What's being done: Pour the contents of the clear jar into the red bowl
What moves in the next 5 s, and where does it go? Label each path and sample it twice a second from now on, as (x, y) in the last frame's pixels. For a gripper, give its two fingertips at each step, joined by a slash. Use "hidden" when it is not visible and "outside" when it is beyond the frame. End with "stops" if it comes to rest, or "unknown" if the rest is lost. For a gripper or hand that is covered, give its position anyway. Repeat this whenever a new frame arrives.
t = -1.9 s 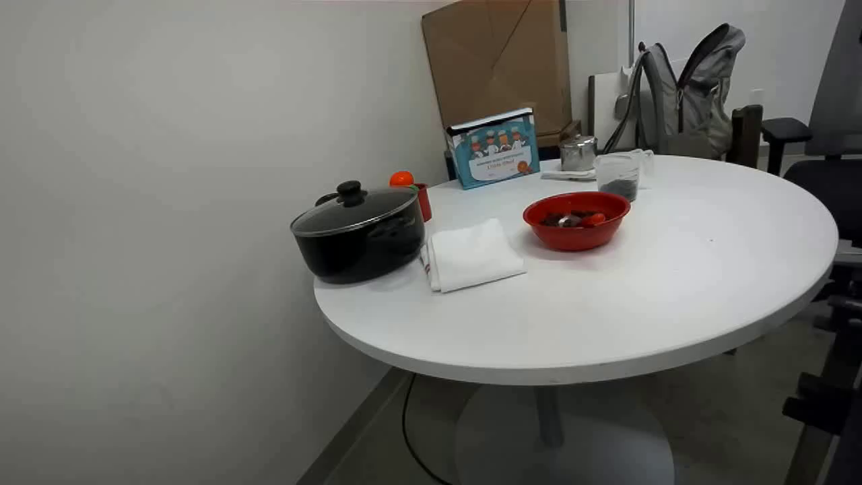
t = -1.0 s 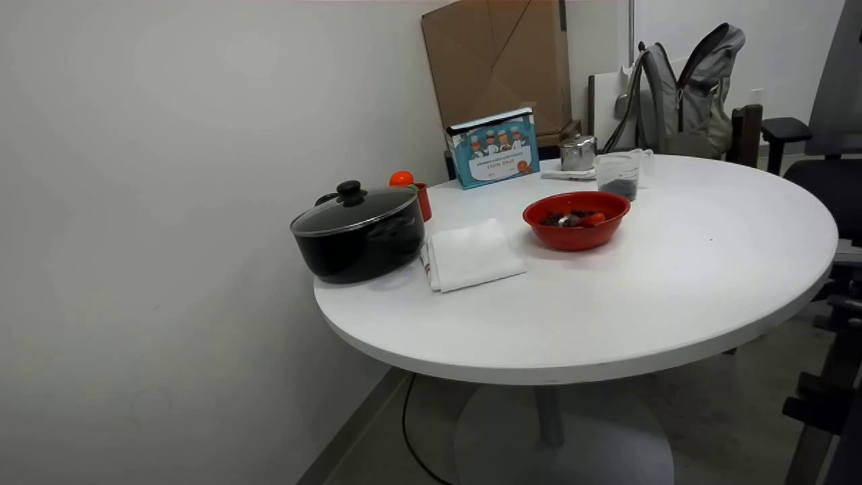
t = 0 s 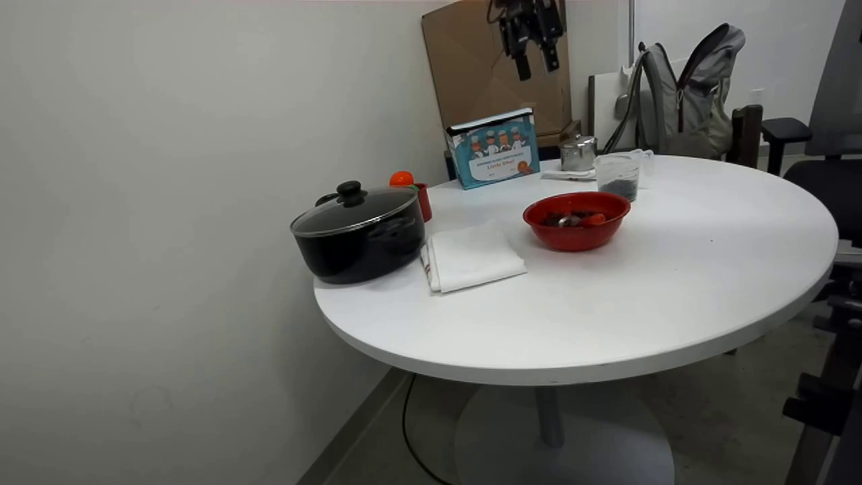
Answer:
gripper: (527, 80)/(552, 76) (571, 61)/(604, 56) (617, 66)/(652, 60) (635, 85)/(674, 78) (634, 98)/(673, 93) (635, 111)/(674, 110) (640, 127)/(681, 126) (642, 139)/(683, 139) (640, 149)/(666, 152) (641, 155)/(652, 157) (634, 155)/(644, 157)

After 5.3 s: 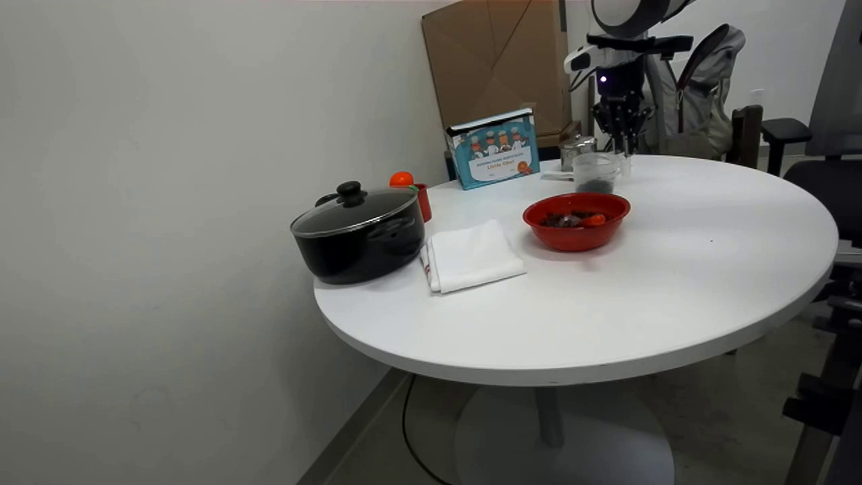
clear measuring jar: (598, 176) (569, 160) (549, 128) (564, 126) (585, 128) (587, 139) hidden hidden (554, 129) (556, 118) (553, 95)
dark beans: (595, 190) (568, 174) (546, 143) (558, 143) (576, 148) (582, 149) hidden hidden (550, 133) (553, 122) (550, 102)
gripper: (619, 153)/(628, 155) (587, 134)/(597, 136) (563, 92)/(574, 96) (580, 84)/(594, 88) (594, 89)/(609, 96) (599, 94)/(613, 101) (592, 113)/(607, 118) (565, 102)/(579, 108) (562, 74)/(576, 79) (565, 65)/(579, 70) (563, 42)/(578, 47)

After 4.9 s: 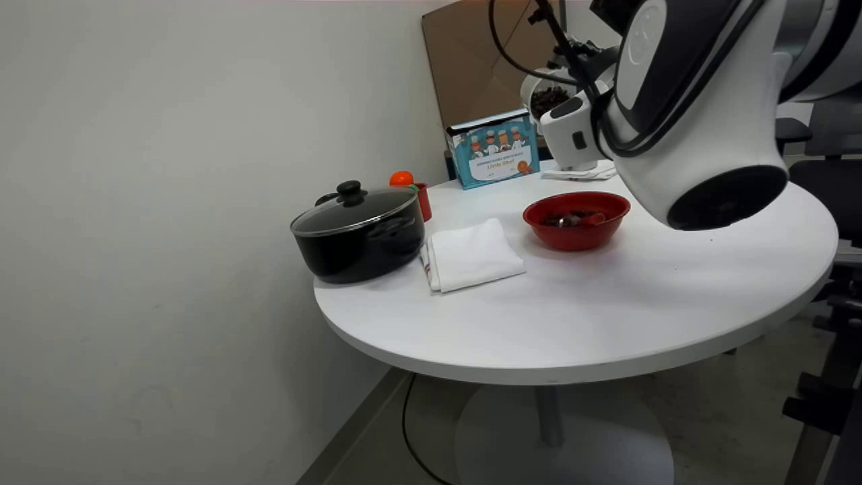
clear measuring jar: (554, 98) (548, 76) (548, 63) (554, 61) (560, 69) (571, 110) (578, 135) (588, 148) (594, 154) (589, 165) (569, 169)
dark beans: (551, 104) (548, 101) (563, 202) (568, 220) stops
gripper: (564, 46)/(578, 51) (561, 23)/(575, 28) (563, 8)/(578, 14) (568, 7)/(582, 12) (575, 12)/(589, 16) (574, 63)/(588, 66) (574, 89)/(587, 91) (591, 116)/(603, 117) (602, 117)/(612, 116) (613, 136)/(621, 135) (599, 148)/(603, 149)

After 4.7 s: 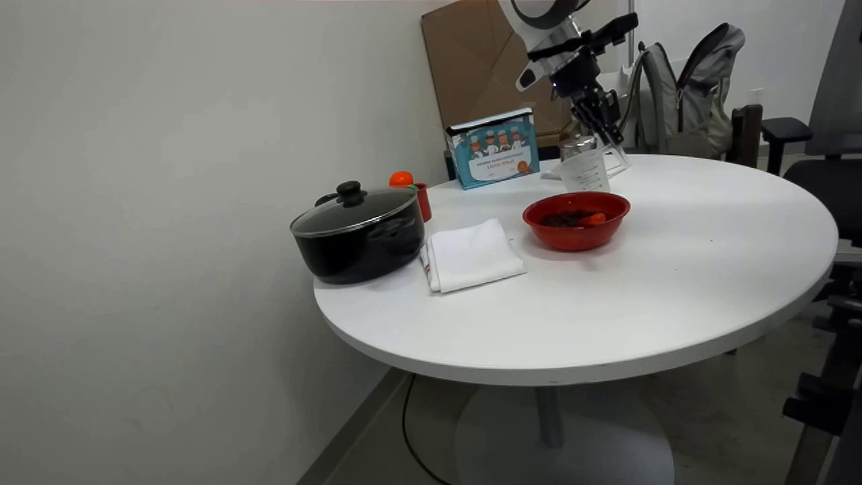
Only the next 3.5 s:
clear measuring jar: (587, 171) (560, 167) (558, 173) (559, 179) stops
gripper: (613, 145)/(620, 145) (591, 146)/(594, 148) (587, 159)/(591, 161) (596, 165)/(603, 169) (596, 142)/(613, 149) (608, 101)/(630, 103) (604, 77)/(606, 85) (587, 33)/(561, 39)

